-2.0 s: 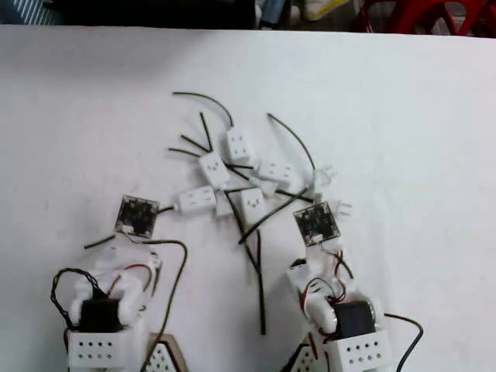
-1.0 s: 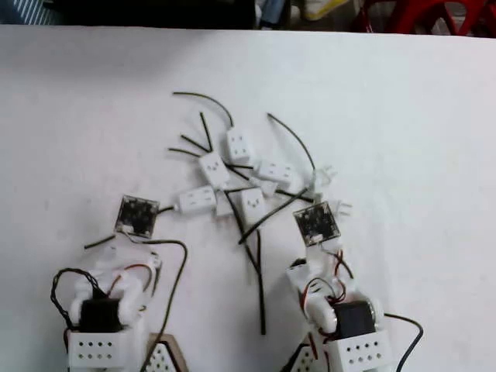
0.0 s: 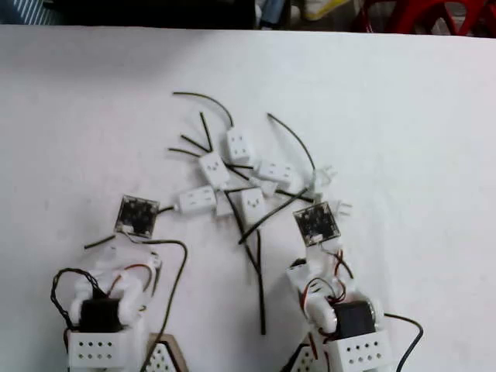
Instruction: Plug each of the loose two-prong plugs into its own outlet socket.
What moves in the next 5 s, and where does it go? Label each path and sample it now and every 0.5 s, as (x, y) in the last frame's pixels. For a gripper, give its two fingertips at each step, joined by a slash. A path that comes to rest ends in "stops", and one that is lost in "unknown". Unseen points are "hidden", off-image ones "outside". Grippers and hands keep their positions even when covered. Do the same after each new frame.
white plug with black cord: (318, 184) (318, 184) (318, 184) hidden hidden (318, 184) (318, 184) (321, 168) (297, 170) (257, 187) (223, 209)
left gripper: (140, 229)/(146, 230) (138, 228)/(144, 229) (133, 226)/(139, 228) (129, 225)/(135, 227) (127, 225)/(133, 226) (127, 225)/(133, 226) (127, 225)/(133, 226) (127, 225)/(133, 226) (119, 204)/(128, 205) (116, 176)/(131, 176) (150, 173)/(180, 177)
right gripper: (303, 239)/(309, 236) (315, 232)/(321, 230) (317, 209)/(325, 207) (303, 179)/(317, 174) (292, 167)/(314, 159) (299, 179)/(323, 172) (312, 185)/(328, 181) (314, 169)/(329, 163) (290, 172)/(305, 166) (249, 189)/(265, 182) (214, 212)/(232, 204)

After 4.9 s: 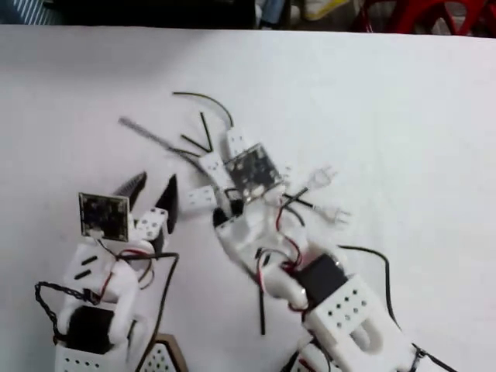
white plug with black cord: (226, 205) (215, 224) (227, 216) (233, 201) (239, 187) (249, 184) (253, 185) (255, 186) (242, 189) (222, 193) (207, 184)
left gripper: (145, 172)/(175, 174) (169, 177)/(201, 187) (150, 183)/(182, 190) (137, 189)/(171, 198) (150, 186)/(179, 203) (179, 183)/(197, 206) (193, 185)/(206, 208) (195, 186)/(206, 209) (169, 179)/(182, 202) (124, 166)/(142, 189) (114, 193)/(139, 209)
right gripper: (217, 208)/(235, 201) (203, 226)/(221, 217) (207, 215)/(226, 208) (216, 202)/(233, 195) (231, 190)/(246, 184) (242, 188)/(257, 182) (246, 188)/(261, 183) (248, 189)/(262, 184) (236, 192)/(250, 186) (215, 197)/(229, 188) (198, 188)/(213, 179)

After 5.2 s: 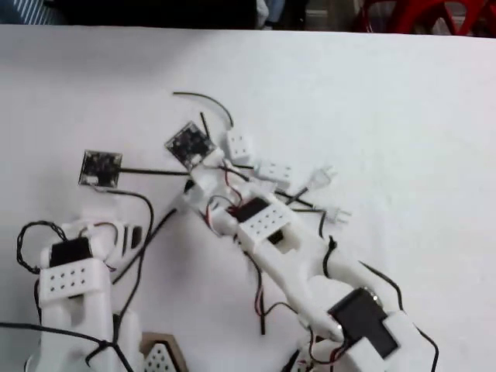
white plug with black cord: (201, 181) (201, 178) (202, 176) (205, 180) (238, 152) (278, 115) (318, 79) (328, 73) (337, 67) stops
white socket with black cord: (189, 196) (189, 196) (189, 196) (191, 197) (220, 163) (257, 122) (293, 80) (311, 81) (330, 82) (333, 82) (334, 82)
right gripper: (191, 184)/(207, 175) (193, 183)/(208, 174) (195, 182)/(209, 172) (198, 184)/(212, 175) (230, 156)/(245, 148) (270, 119)/(286, 113) (310, 82)/(326, 78) (319, 80)/(337, 77) (328, 79)/(347, 76) (325, 117)/(344, 111) (319, 165)/(338, 156)

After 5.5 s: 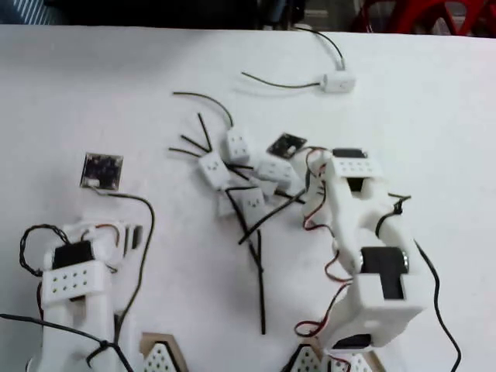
white plug with black cord: (325, 212) (330, 194) (335, 176) (337, 178) (324, 185) (321, 187) (323, 189) (326, 191) (331, 187) (330, 184) (316, 191)
white plug with black cord: (316, 182) (329, 172) (341, 161) (324, 155) (314, 153) stops
right gripper: (314, 214)/(331, 200) (321, 196)/(337, 186) (327, 179)/(343, 172) (329, 180)/(345, 176) (316, 188)/(333, 183) (313, 191)/(331, 183) (316, 194)/(334, 184) (321, 197)/(337, 186) (325, 193)/(341, 183) (323, 189)/(338, 181) (309, 196)/(326, 189)

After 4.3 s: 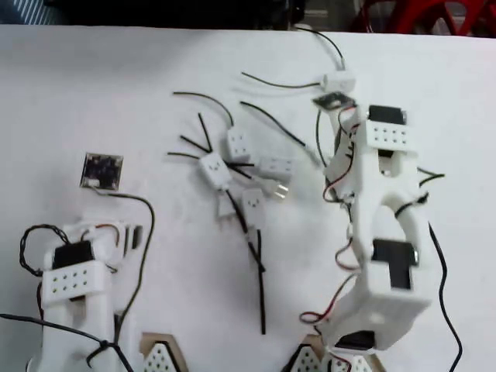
white plug with black cord: (335, 181) (322, 188) (308, 196) (304, 203) (305, 206) (304, 191) (287, 184) (251, 171) (225, 190) (227, 192) (248, 183)
left gripper: (111, 205)/(138, 219) (111, 205)/(138, 219) (111, 205)/(138, 219) (111, 205)/(138, 219) (111, 205)/(138, 219) (111, 205)/(138, 219) (111, 205)/(138, 219) (120, 175)/(151, 184) (157, 168)/(189, 177) (175, 167)/(207, 178) (179, 170)/(213, 184)
right gripper: (329, 187)/(343, 178) (315, 193)/(331, 186) (301, 200)/(319, 193) (296, 207)/(316, 201) (297, 210)/(314, 204) (297, 195)/(312, 189) (279, 188)/(295, 182) (243, 176)/(260, 173) (218, 196)/(235, 191) (221, 195)/(238, 189) (244, 181)/(261, 176)

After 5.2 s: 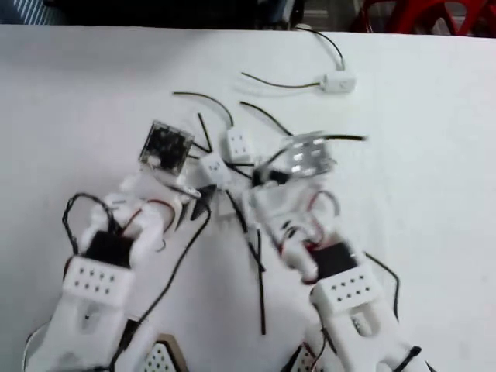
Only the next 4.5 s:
white plug with black cord: (257, 180) (295, 163) (318, 153) stops
white socket with black cord: (216, 173) (216, 173) (214, 174) (204, 172) (188, 163) (178, 170) hidden hidden (164, 174) (164, 174)
white socket with black cord: (254, 210) (254, 210) (252, 211) (246, 217) (238, 226) stops
white plug with black cord: (265, 184) (265, 184) (262, 187) (253, 196) (239, 208) stops
white plug with black cord: (225, 203) (225, 203) (220, 204) (208, 207) (195, 212) (195, 212) (198, 212) stops
left gripper: (181, 171)/(215, 186) (194, 167)/(227, 173) (201, 168)/(229, 168) (196, 165)/(217, 170) (184, 149)/(204, 161) (182, 157)/(201, 171) (173, 164)/(194, 183) (163, 176)/(184, 195) (160, 167)/(184, 190) (156, 167)/(174, 186)
right gripper: (253, 176)/(270, 170) (290, 157)/(306, 158) (312, 146)/(328, 150) stops

